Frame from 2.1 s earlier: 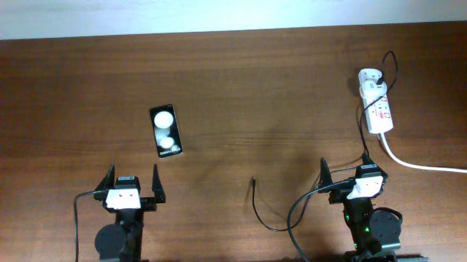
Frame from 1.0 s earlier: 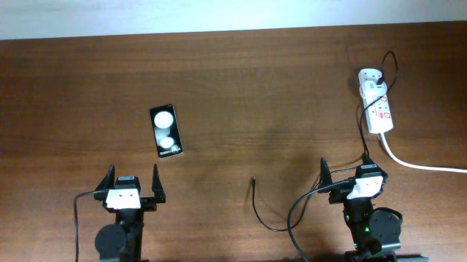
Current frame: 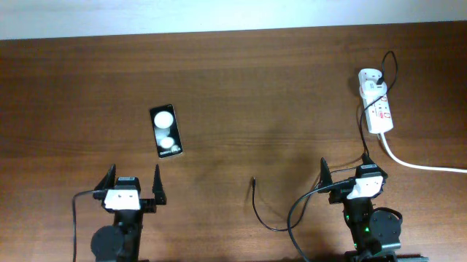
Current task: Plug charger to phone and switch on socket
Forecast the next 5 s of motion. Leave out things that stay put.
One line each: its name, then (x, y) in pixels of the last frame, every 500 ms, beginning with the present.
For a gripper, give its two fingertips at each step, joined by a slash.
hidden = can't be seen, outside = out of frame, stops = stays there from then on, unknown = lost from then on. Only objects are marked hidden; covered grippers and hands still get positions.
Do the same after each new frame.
robot's left gripper: (116, 166)/(156, 166) (108, 129)/(151, 131) (125, 118)/(162, 119) (135, 109)/(170, 104) (144, 119)/(176, 112) (144, 125)/(175, 117) (148, 128)/(179, 120) (150, 135)/(180, 126) (150, 135)/(180, 125) (156, 134)/(186, 126) (156, 136)/(186, 128)

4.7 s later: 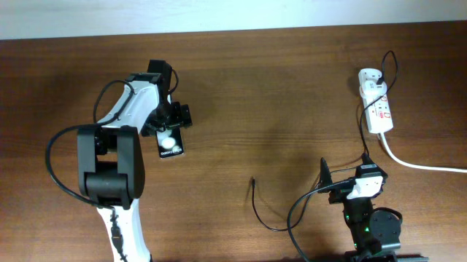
black smartphone: (168, 131) (168, 131) (169, 132) (170, 132) (170, 127) (190, 115) (223, 102) (230, 92) stops
robot's left gripper: (156, 135)/(186, 127) (156, 136)/(186, 128) (158, 135)/(183, 129) (159, 135)/(182, 130) (159, 137)/(181, 131) (178, 121)/(199, 112) (221, 109)/(230, 89) (229, 103)/(230, 75) (229, 103)/(230, 75) (229, 103)/(230, 75) (226, 107)/(230, 81)

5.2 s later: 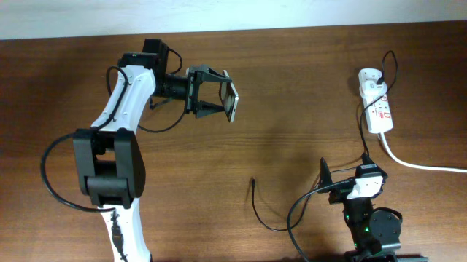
black smartphone: (229, 96) (228, 95) (228, 94) (227, 96) (229, 101) (240, 108) (256, 114) (261, 116) (263, 118) (267, 114) (286, 92)
robot's left gripper: (226, 107)/(231, 81) (226, 105)/(231, 80) (226, 104)/(231, 79) (225, 105)/(230, 81) (221, 112)/(229, 88) (234, 119)/(244, 95) (252, 127)/(264, 104) (255, 129)/(268, 106) (258, 130)/(271, 106) (259, 134)/(276, 102) (263, 101)/(280, 69)
robot's right gripper: (324, 159)/(362, 154) (319, 156)/(357, 147) (314, 140)/(352, 127) (284, 116)/(311, 116) (255, 112)/(275, 107) (241, 117)/(266, 121) (247, 115)/(271, 124) (258, 119)/(269, 123) (263, 120)/(267, 122) (267, 120)/(268, 120) (291, 96)/(292, 96)

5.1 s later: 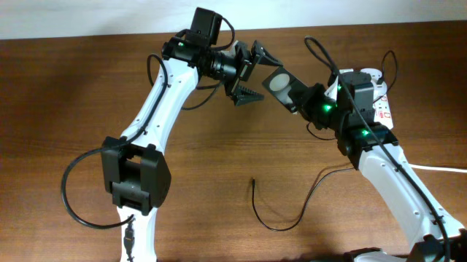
black smartphone: (288, 90) (286, 77) (283, 68) (281, 61) (280, 62) (279, 63) (281, 62) (262, 58) (214, 79) (188, 86) (186, 87)
robot's left gripper: (264, 95)/(281, 64) (261, 67)/(276, 38) (258, 58)/(273, 27) (263, 61)/(275, 27) (267, 63)/(280, 28) (274, 57)/(281, 39) (277, 48)/(278, 48) (261, 46)/(261, 45) (221, 57)/(222, 57) (200, 66)/(200, 66) (196, 66)/(197, 66)
robot's right gripper: (292, 93)/(292, 93) (294, 69)/(294, 69) (294, 64)/(294, 64) (286, 67)/(286, 67) (285, 68)/(285, 68) (284, 68)/(284, 69) (285, 67)/(285, 67) (287, 51)/(277, 86) (264, 98)/(276, 115) (252, 166)/(287, 168) (243, 176)/(278, 179)

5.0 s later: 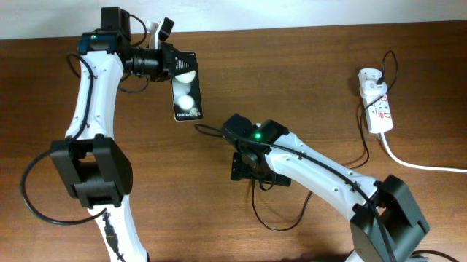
black smartphone: (186, 87) (186, 87) (186, 87) (170, 82) (155, 67) (153, 46) (154, 28) (158, 26) (170, 27) stops
black charger cable: (333, 172) (333, 172) (333, 172) (327, 163) (307, 140) (292, 123) (287, 117) stops
robot's left gripper: (196, 66)/(197, 66) (196, 66)/(196, 66) (196, 66)/(196, 66) (194, 62)/(194, 62) (164, 47)/(164, 47) (153, 18)/(153, 18) outside outside outside (171, 0)/outside outside
robot's right gripper: (243, 175)/(278, 179) (244, 186)/(276, 191) (255, 188)/(261, 189) (255, 183)/(255, 184) (196, 138)/(196, 138) (187, 93)/(187, 93) (182, 83)/(182, 83) (189, 77)/(189, 77) (188, 73)/(188, 73) stops

